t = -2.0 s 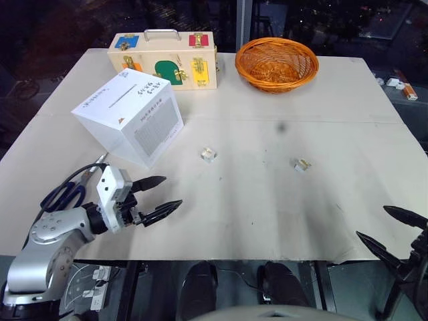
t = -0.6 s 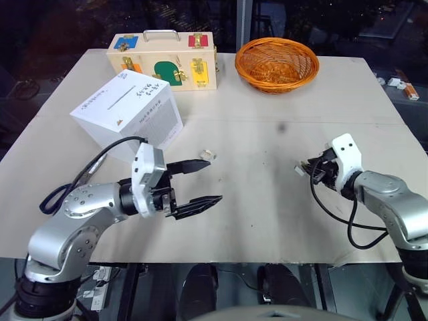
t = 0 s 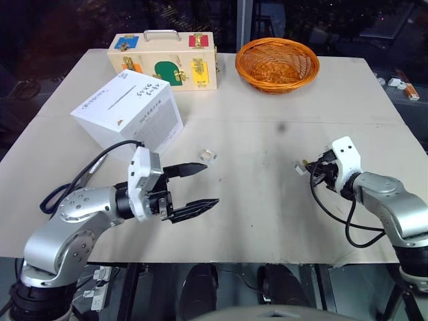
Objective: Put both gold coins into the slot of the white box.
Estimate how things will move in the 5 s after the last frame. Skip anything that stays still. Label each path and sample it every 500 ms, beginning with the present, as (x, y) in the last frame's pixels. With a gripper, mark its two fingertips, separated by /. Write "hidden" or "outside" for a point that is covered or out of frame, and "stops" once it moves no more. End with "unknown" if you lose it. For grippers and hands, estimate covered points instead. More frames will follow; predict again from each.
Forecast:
gold coin: (306, 163) (282, 149) (263, 146) (259, 147) (256, 148) (188, 73) (117, 77) (118, 90) (126, 90) hidden hidden
left gripper: (208, 166)/(219, 200) (227, 146)/(233, 161) (250, 137)/(254, 148) (257, 142)/(258, 150) (254, 145)/(255, 149) (187, 72)/(189, 74) (116, 74)/(118, 77) (119, 88)/(120, 90) (128, 90)/(129, 92) (135, 82)/(147, 94) (147, 153)/(158, 171)
right gripper: (307, 164)/(305, 167) (283, 149)/(281, 152) (265, 146)/(263, 150) (260, 147)/(258, 153) (258, 144)/(252, 155) (273, 120)/(257, 152) (264, 106)/(249, 142) (263, 110)/(248, 147) (263, 111)/(247, 149) (235, 130)/(219, 155) (213, 140)/(203, 150)

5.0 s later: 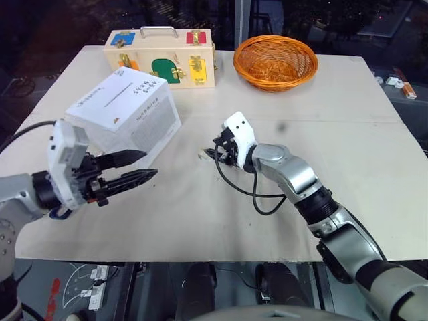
gold coin: (205, 154) (203, 152) (205, 145) (212, 129) (223, 134) (222, 136) (221, 137) (219, 137) (209, 124) (127, 70) (113, 83)
left gripper: (147, 153)/(158, 171) (141, 158)/(153, 174) (146, 155)/(156, 169) (176, 136)/(180, 142) (218, 126)/(220, 132) (218, 130)/(220, 136) (217, 133)/(219, 140) (215, 135)/(216, 139) (204, 124)/(205, 127) (125, 71)/(126, 74) (112, 83)/(112, 86)
right gripper: (213, 140)/(203, 150) (206, 151)/(203, 154) (207, 145)/(205, 148) (213, 129)/(211, 132) (225, 132)/(221, 137) (224, 134)/(221, 139) (223, 137)/(220, 141) (223, 136)/(219, 145) (227, 129)/(217, 159) (251, 100)/(235, 142) (264, 86)/(245, 132)

